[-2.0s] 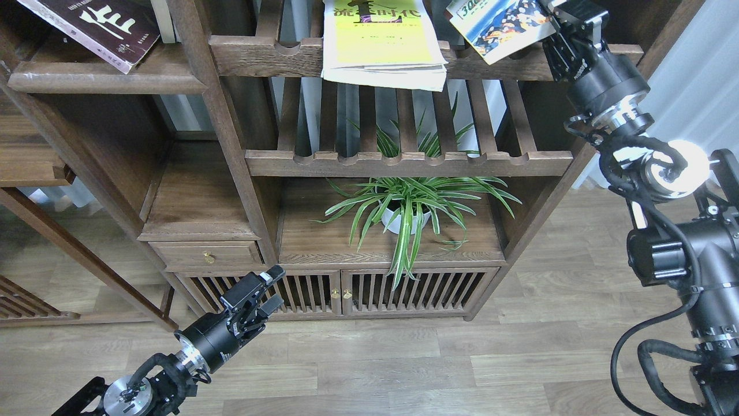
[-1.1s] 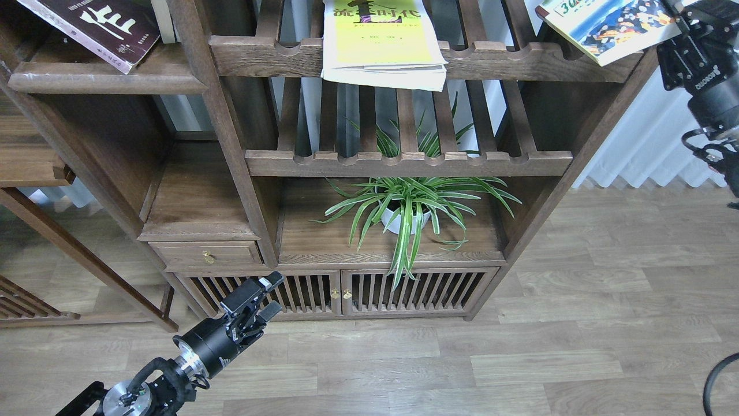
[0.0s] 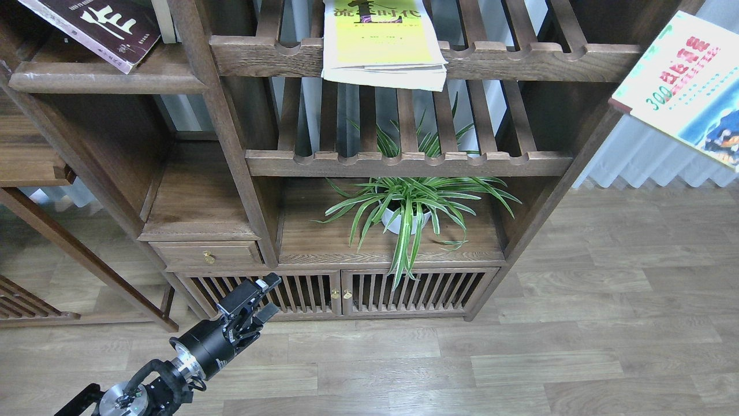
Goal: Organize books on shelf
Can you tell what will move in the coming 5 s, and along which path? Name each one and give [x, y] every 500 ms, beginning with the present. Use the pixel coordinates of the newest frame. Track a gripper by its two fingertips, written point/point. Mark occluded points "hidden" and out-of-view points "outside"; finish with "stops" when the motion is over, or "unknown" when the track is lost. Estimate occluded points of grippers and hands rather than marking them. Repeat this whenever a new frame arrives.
white and blue illustrated book: [696, 90] [666, 136] [593, 166] [488, 160] [427, 172] [391, 182] [379, 191] [361, 193] [346, 195] [334, 196] [264, 226]
robot's left gripper: [272, 277]/[305, 309] [275, 273]/[308, 305] [279, 257]/[313, 290] [303, 235]/[338, 269] [321, 234]/[354, 272] [321, 220]/[355, 257] [323, 211]/[357, 249] [316, 201]/[351, 238] [321, 190]/[337, 205] [312, 187]/[312, 188] [254, 203]/[255, 203]
robot's right gripper: outside [712, 140]/[708, 141] [603, 157]/[600, 158] [512, 147]/[509, 148] [457, 158]/[454, 159] [426, 165]/[424, 166] [410, 173]/[408, 174] [394, 170]/[392, 171] [377, 175]/[374, 176] [381, 174]/[371, 182] [422, 195]/[390, 214]

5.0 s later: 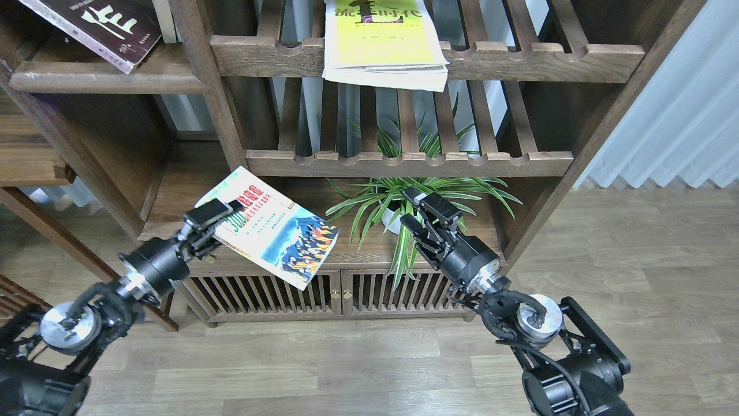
white and blue illustrated book: [266, 228] [228, 189] [164, 129] [102, 74] [64, 15] [17, 3] hidden hidden hidden [112, 28] [115, 28]
robot's left gripper: [256, 204]/[256, 205] [218, 154]/[219, 155] [160, 120]/[162, 122] [75, 42]/[77, 45] outside outside outside outside outside outside outside
robot's right gripper: [422, 194]/[389, 213] [426, 207]/[394, 225] [425, 211]/[394, 229] [425, 214]/[394, 232] [425, 212]/[393, 230] [426, 208]/[395, 227] stops

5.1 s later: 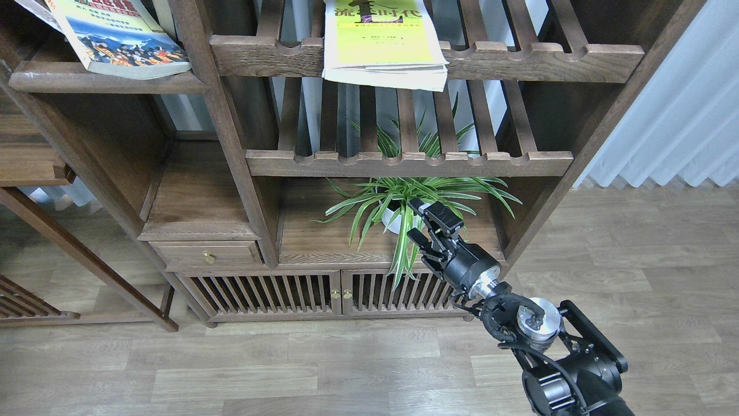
robot's left gripper: outside outside outside outside outside outside/[492, 3] [460, 17]/[494, 103] [396, 166]/[430, 223] [355, 272]/[386, 318] [337, 282]/[366, 327] [325, 288]/[354, 332]
robot's right gripper: [427, 207]/[394, 225] [427, 206]/[394, 225] [428, 208]/[395, 227] [437, 204]/[401, 223] [491, 191]/[450, 203] [533, 170]/[489, 180] [531, 171]/[488, 180] [577, 126]/[528, 136] [573, 99]/[518, 120] [470, 107]/[420, 142] [437, 86]/[387, 118]

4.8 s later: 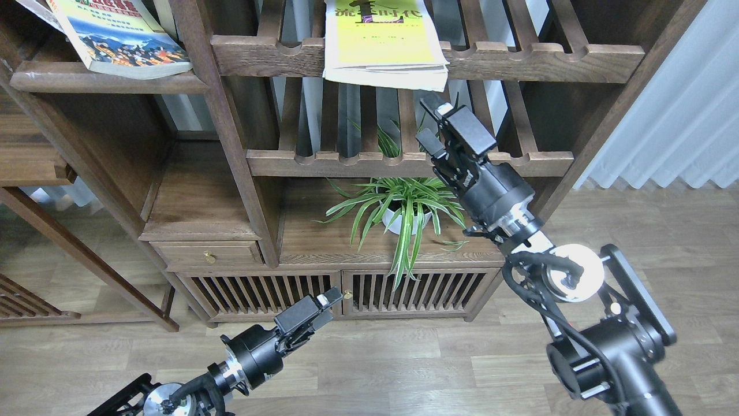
yellow-green book: [381, 29] [381, 29] [381, 29] [380, 27] [381, 27] [372, 18] [371, 18] [381, 34] [377, 65] [374, 95] [366, 105]
robot's left gripper: [330, 285]/[359, 329] [317, 287]/[346, 330] [311, 285]/[340, 326] [293, 282]/[323, 323] [283, 279]/[313, 318] [281, 281]/[311, 320] [267, 278]/[297, 316] [263, 247]/[299, 279] [295, 165]/[334, 200] [320, 135]/[362, 172] [289, 94]/[336, 129]
robot's right gripper: [445, 95]/[394, 128] [437, 82]/[389, 112] [441, 54]/[390, 85] [440, 28]/[389, 59] [438, 38]/[397, 64] [410, 25]/[400, 32] [404, 25]/[402, 27] [462, 48]/[459, 50] [440, 109]/[437, 111] [406, 118]/[403, 120] [400, 130]/[398, 132]

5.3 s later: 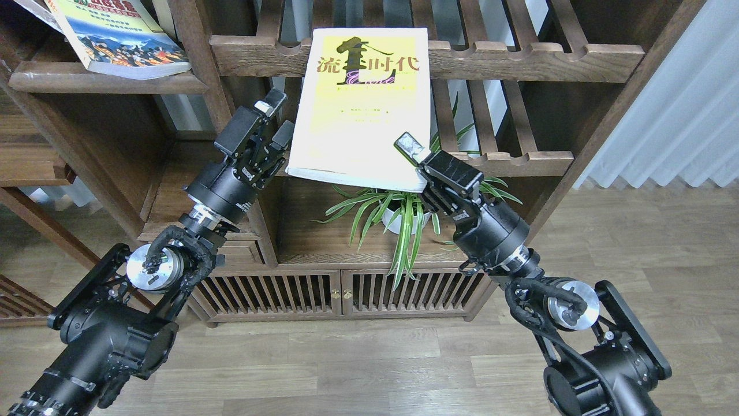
yellow-green book: [361, 109] [353, 112] [353, 108] [358, 104] [358, 101] [343, 88] [311, 72] [271, 46] [188, 14] [87, 2] [46, 2]
robot's left gripper: [278, 93]/[326, 127] [295, 84]/[341, 118] [312, 79]/[345, 105] [348, 109]/[350, 111] [362, 109]/[364, 110] [354, 90]/[355, 92] [288, 59]/[289, 62] [278, 28]/[280, 31] outside outside outside
robot's right gripper: [395, 135]/[393, 137] [389, 145]/[387, 147] [379, 145]/[376, 148] [372, 144]/[370, 147] [398, 147]/[365, 179] [418, 183]/[383, 213] [421, 191]/[387, 219] stops

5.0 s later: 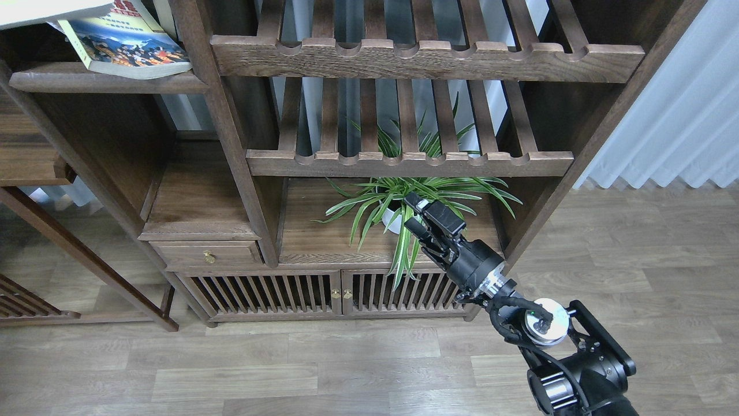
yellow-green book: [46, 2] hidden hidden hidden hidden [106, 7] stops
robot's left gripper: outside outside outside outside outside outside outside outside outside outside/[403, 20] [312, 84]/[354, 134]
robot's right gripper: [423, 193]/[390, 220] [424, 192]/[391, 218] [425, 190]/[392, 216] [429, 183]/[395, 209] [425, 176]/[391, 203] [425, 175]/[391, 202] [425, 175]/[390, 202] [432, 180]/[395, 208] [457, 178]/[417, 202] [471, 142]/[429, 167] [472, 118]/[428, 145]

